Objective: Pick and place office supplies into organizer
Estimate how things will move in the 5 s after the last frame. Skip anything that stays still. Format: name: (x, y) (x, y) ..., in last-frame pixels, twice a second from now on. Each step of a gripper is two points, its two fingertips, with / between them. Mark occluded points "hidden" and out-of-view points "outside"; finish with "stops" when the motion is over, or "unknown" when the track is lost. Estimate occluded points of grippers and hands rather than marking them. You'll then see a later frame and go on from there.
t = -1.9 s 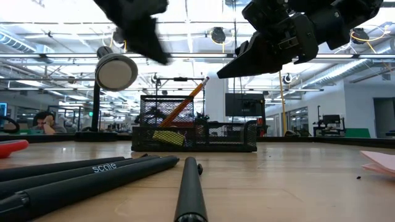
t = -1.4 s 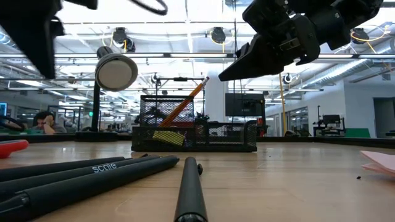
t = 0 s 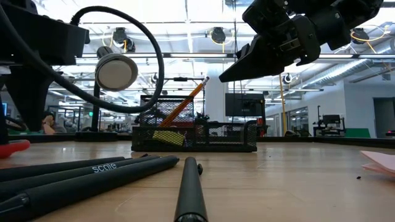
red-handled scissors: (6, 150) (6, 150) (12, 152) (9, 154) (21, 156) (43, 158) (43, 158) (43, 158) (45, 158) stops
black pen: (62, 168) (62, 168) (62, 168) (62, 168) (62, 168) (69, 173) (69, 173) (69, 173) (67, 173) stops
robot's left gripper: (36, 133)/outside (41, 134)/outside (52, 146)/(6, 161) (32, 161)/outside (38, 162)/(34, 163) (88, 127)/(88, 127) (41, 125)/(33, 127) (45, 139)/(15, 144) (29, 159)/outside (57, 132)/(30, 137) (57, 141)/(30, 145)

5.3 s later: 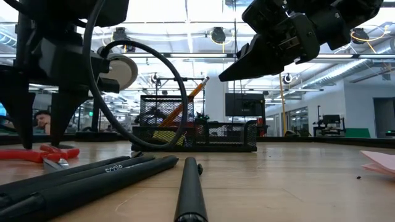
red-handled scissors: (48, 157) (53, 148) (57, 140) (69, 126) (114, 91) (158, 57) (163, 56) (161, 70) (161, 89) (162, 93) (166, 93)
robot's left gripper: (53, 154)/(25, 159) (43, 172)/(10, 178) (30, 171)/(20, 172) (66, 106)/(59, 108) (116, 55)/(112, 57) (156, 40)/(153, 42) (156, 35)/(155, 36) (161, 48)/(160, 48) (164, 74)/(164, 74) (169, 76)/(167, 77) (173, 86)/(172, 87)
robot's right gripper: (221, 78)/(221, 78) (221, 79)/(221, 79) (223, 79)/(223, 79) (223, 79)/(223, 79) (223, 79)/(223, 79) (227, 84)/(227, 84) (233, 90)/(233, 90) (233, 90)/(233, 90) (232, 89)/(232, 89) (232, 88)/(232, 88) (230, 85)/(230, 85)

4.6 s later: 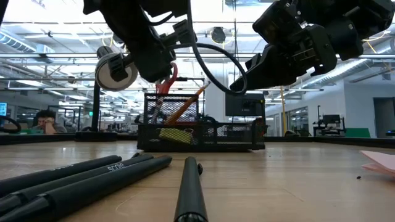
red-handled scissors: (162, 93) (167, 93) (169, 93) (169, 93) (169, 93) (169, 93) (169, 93) (170, 94) (171, 95) stops
black mesh desk organizer: (200, 126) (200, 127) (200, 128) (200, 128) (200, 128) (200, 128) (200, 128) (188, 128) (177, 129) (167, 129) (167, 129)
robot's left gripper: (170, 76)/(166, 78) (176, 83)/(175, 83) (177, 31)/(176, 33) (158, 8)/(158, 7) (168, 49)/(168, 47) (163, 64)/(166, 57) (163, 69)/(167, 63) (171, 80)/(175, 77) (174, 77)/(174, 76) (176, 72)/(177, 71) (176, 73)/(176, 71)

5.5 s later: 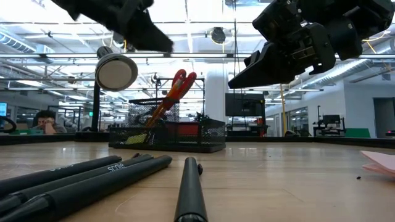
black mesh desk organizer: (167, 129) (167, 129) (167, 129) (167, 129) (167, 129) (169, 129) (172, 129) (177, 128) stops
robot's left gripper: (172, 49)/(173, 45) (140, 87)/(141, 87) (128, 110)/(128, 110) (127, 122)/(128, 122) (132, 122)/(132, 122) (132, 121)/(132, 121) (131, 120)/(131, 120) (130, 99)/(130, 99) (108, 84)/(108, 84) (118, 60)/(118, 60) (96, 67)/(96, 67)
robot's right gripper: (230, 85)/(230, 85) (231, 79)/(231, 79) (225, 80)/(225, 80) (208, 107)/(207, 107) (203, 135)/(203, 135) (206, 141)/(206, 141) (207, 142)/(207, 142) (213, 108)/(213, 108) (250, 48)/(250, 48) (268, 46)/(268, 46) (275, 78)/(275, 78)

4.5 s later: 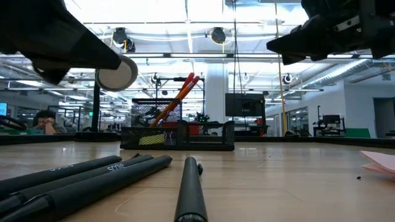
black pen: (60, 171) (60, 171) (60, 171) (60, 171) (60, 171) (57, 172) (56, 170) (59, 166) (63, 164) hidden (133, 0)
robot's left gripper: (118, 60)/(118, 60) (96, 67)/(96, 67) (71, 107)/(72, 106) (65, 127)/(80, 118) (98, 134)/(123, 126) (75, 166)/(99, 165) (40, 200)/(56, 210) (52, 201)/(55, 204) (76, 196)/(77, 198) (162, 73)/(163, 73) outside
robot's right gripper: (268, 46)/(268, 46) (275, 78)/(275, 78) (272, 70)/(272, 70) (268, 77)/(268, 77) (269, 77)/(269, 77) (269, 77)/(269, 77) (268, 77)/(268, 77) (268, 76)/(268, 76) (268, 75)/(268, 75) (269, 72)/(269, 72) (270, 56)/(270, 56)

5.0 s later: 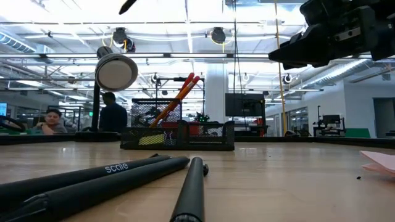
black pen: (133, 0) (177, 18) (172, 57) (168, 75) (164, 93) (160, 108) (160, 111) (160, 114) stops
robot's left gripper: outside outside (178, 44)/(179, 44) (166, 74)/(166, 74) (162, 84)/(162, 84) (168, 96)/(168, 95) (169, 85)/(172, 82) (169, 50)/(170, 46) (190, 59)/(190, 58) (225, 71)/(225, 70) (226, 109)/(227, 109)
robot's right gripper: (270, 56)/(270, 56) (270, 49)/(270, 49) (271, 52)/(271, 52) (269, 48)/(269, 48) (267, 36)/(267, 36) (268, 40)/(268, 40) (268, 42)/(268, 42) (268, 41)/(268, 41) (268, 42)/(268, 42) (268, 39)/(268, 39) (266, 45)/(266, 45)

